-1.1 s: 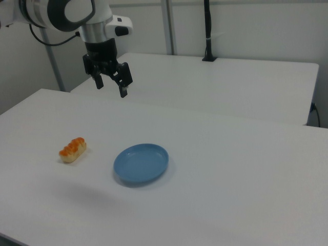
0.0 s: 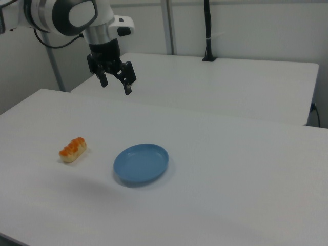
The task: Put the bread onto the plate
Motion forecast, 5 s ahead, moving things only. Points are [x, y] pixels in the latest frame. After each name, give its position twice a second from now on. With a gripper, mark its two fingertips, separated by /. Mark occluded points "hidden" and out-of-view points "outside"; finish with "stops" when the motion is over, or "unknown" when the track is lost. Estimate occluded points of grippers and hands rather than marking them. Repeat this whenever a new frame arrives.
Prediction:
orange-topped bread: [73, 150] [73, 150] [73, 150] [73, 150] [74, 148] [76, 147] [97, 141] [131, 136] [136, 145] [142, 155] [146, 161]
gripper: [128, 93]/[106, 87] [116, 106]/[94, 101] [101, 125]/[79, 121] [88, 133]/[68, 129] [80, 144]/[62, 140] [80, 154]/[69, 152] [93, 137]/[85, 136] [145, 140]/[136, 140] [154, 156]/[145, 155] [151, 166]/[141, 165] [154, 166]/[136, 164]

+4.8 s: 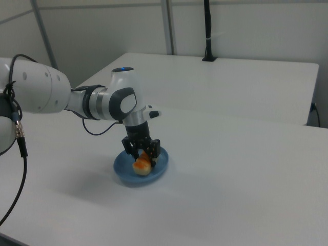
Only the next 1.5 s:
gripper: [152, 166]/[139, 164] [156, 159]/[135, 157] [140, 119]/[121, 114] [129, 99]/[110, 88]

